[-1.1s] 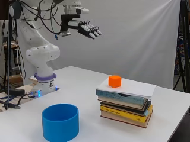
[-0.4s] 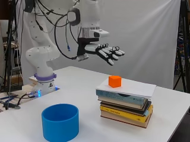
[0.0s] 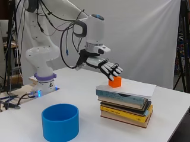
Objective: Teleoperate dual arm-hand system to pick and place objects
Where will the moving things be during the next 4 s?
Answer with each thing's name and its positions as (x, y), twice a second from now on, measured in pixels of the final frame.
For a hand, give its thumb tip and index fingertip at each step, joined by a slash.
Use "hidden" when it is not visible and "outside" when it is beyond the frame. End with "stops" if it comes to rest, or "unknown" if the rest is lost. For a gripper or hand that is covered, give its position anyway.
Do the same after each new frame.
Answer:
orange cube: (115, 81) (114, 73) (110, 61) (107, 67) (104, 74) (92, 84) (55, 105) (57, 119) (54, 122)
five-fingered robot hand: (115, 71)/(122, 71) (116, 71)/(115, 75) (110, 59)/(111, 62) (108, 65)/(109, 68) (105, 71)/(107, 73) (94, 80)/(96, 83) (58, 95)/(56, 102) (68, 87)/(64, 95) (72, 69)/(71, 73)

